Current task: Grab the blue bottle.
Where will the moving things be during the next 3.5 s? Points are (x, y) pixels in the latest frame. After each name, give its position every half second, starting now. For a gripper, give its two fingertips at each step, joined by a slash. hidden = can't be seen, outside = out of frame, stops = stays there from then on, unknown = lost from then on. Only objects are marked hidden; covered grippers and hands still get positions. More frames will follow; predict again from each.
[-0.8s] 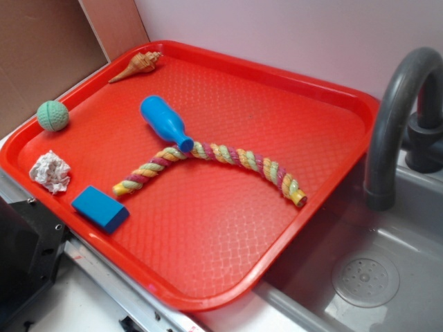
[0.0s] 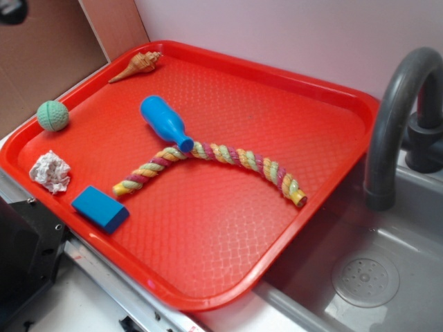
blue plastic bottle: (165, 122) (165, 122) (165, 122) (164, 122) (163, 122) (161, 122) (144, 102) (105, 51)
robot's right gripper: outside/(7, 30) (17, 55)/(73, 29) (74, 84)/(123, 53) (120, 113)/(163, 85) (141, 141)/(184, 118) (152, 152)/(188, 135) (127, 117)/(164, 101) (99, 75)/(131, 72)

